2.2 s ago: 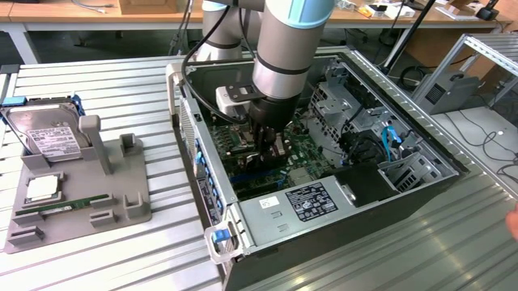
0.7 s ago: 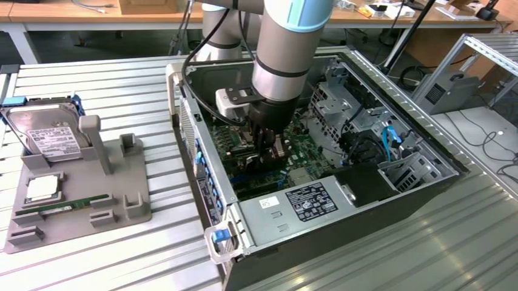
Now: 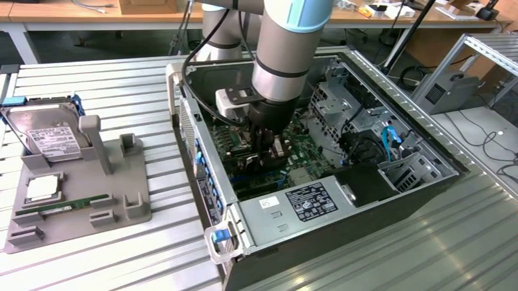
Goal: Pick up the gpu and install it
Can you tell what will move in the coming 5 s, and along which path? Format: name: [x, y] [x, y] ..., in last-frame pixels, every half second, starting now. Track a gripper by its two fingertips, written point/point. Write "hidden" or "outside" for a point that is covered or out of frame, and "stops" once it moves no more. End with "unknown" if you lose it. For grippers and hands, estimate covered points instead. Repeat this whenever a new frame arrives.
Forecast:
gripper: [255, 155]/[260, 167] [253, 151]/[262, 170] [256, 141]/[265, 161] [259, 141]/[264, 149] [269, 143]/[270, 144] [280, 141]/[281, 142] [284, 140]/[284, 141] [262, 149]/[262, 150] [250, 154]/[250, 155] [248, 157]/[248, 159] [245, 159]/[246, 160]

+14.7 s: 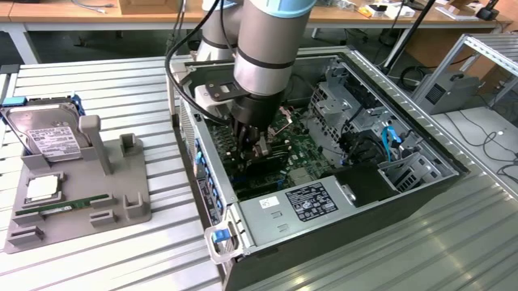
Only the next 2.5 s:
gripper: [242, 160]/[242, 160] [250, 154]/[250, 154] [261, 151]/[261, 152] [275, 148]/[275, 149] [288, 145]/[288, 146] [298, 137]/[298, 137]

